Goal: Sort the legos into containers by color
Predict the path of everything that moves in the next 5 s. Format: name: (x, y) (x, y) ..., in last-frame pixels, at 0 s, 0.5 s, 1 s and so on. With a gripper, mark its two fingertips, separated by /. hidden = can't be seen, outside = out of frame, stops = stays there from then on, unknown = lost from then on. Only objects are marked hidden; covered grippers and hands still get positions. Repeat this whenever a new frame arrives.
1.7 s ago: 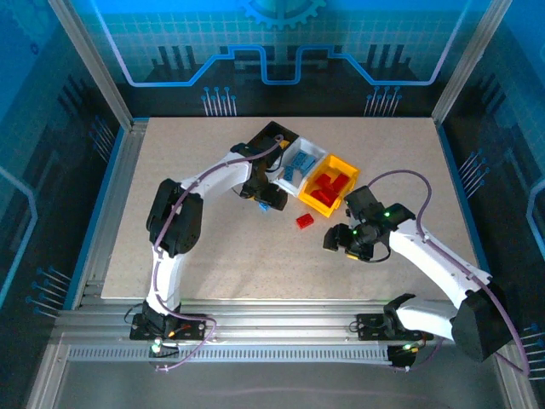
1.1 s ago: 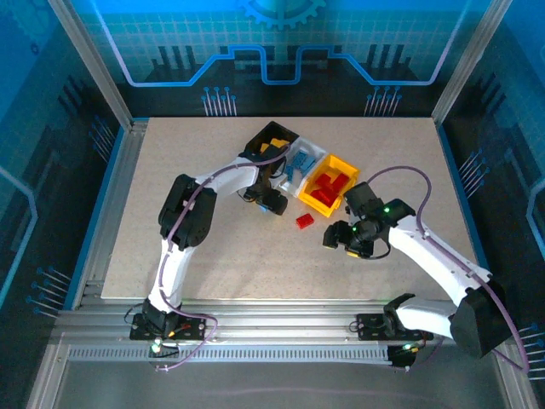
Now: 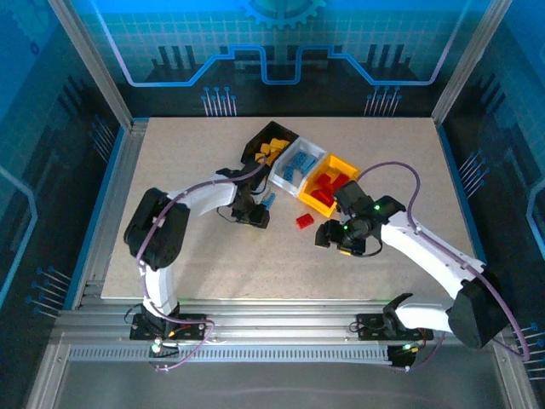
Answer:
blue lego brick: (269, 201) hidden (269, 201) (266, 201) (272, 181) (280, 165) (294, 161) (293, 169) (292, 176) hidden hidden
robot's left gripper: (253, 224)/(263, 226) (256, 209)/(273, 212) (255, 202)/(271, 208) (262, 200)/(268, 202) (261, 201)/(268, 202) (285, 158)/(292, 156) (293, 158)/(302, 155) (288, 158)/(303, 152) (248, 183)/(271, 178) (207, 237)/(234, 230) (188, 257)/(216, 248)
robot's right gripper: (320, 244)/(340, 250) (324, 249)/(344, 256) (327, 248)/(346, 255) (324, 248)/(343, 255) (319, 244)/(339, 251) (317, 242)/(337, 249) (320, 242)/(340, 250) (320, 238)/(340, 245) (301, 226)/(325, 231) (289, 212)/(309, 224) (297, 210)/(312, 223)

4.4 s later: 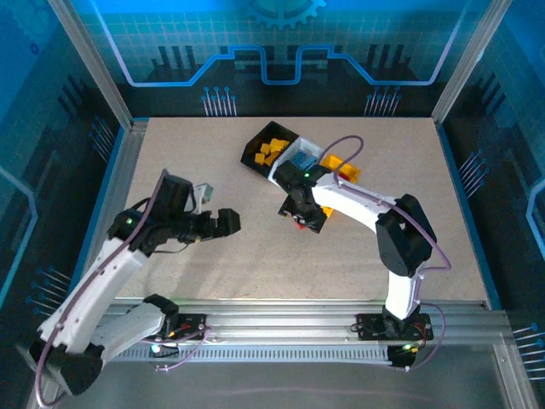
red lego brick: (305, 221) (305, 221) (305, 221) (306, 223) (302, 233) (302, 227) (321, 190) (331, 182) stops
robot's left gripper: (212, 230)/(239, 224) (190, 254)/(218, 246) (183, 261)/(211, 251) (182, 262)/(211, 251) (184, 261)/(212, 249) (196, 255)/(222, 243) (199, 256)/(225, 243) (202, 255)/(229, 242) stops
robot's right gripper: (291, 216)/(312, 227) (296, 210)/(311, 223) (299, 215)/(313, 226) (300, 216)/(310, 225) (305, 229)/(313, 235) (291, 226)/(300, 231) (326, 180)/(334, 186) (329, 178)/(337, 184) (325, 173)/(337, 183) (329, 180)/(343, 192) (328, 190)/(347, 201)

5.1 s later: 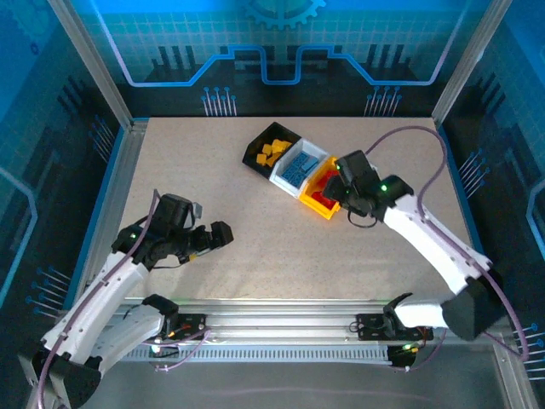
robot's left gripper: (203, 249)/(230, 238) (205, 225)/(231, 214) (190, 204)/(220, 200) (179, 205)/(211, 202) (166, 199)/(198, 195) (167, 193)/(198, 190) (175, 187)/(205, 186) (179, 190)/(208, 191) (175, 193)/(204, 192) (171, 191)/(200, 188) (171, 191)/(200, 188)
robot's right gripper: (332, 190)/(352, 200) (337, 200)/(364, 195) (365, 186)/(393, 184) (356, 192)/(386, 189) (355, 196)/(384, 193) (350, 193)/(378, 189) stops

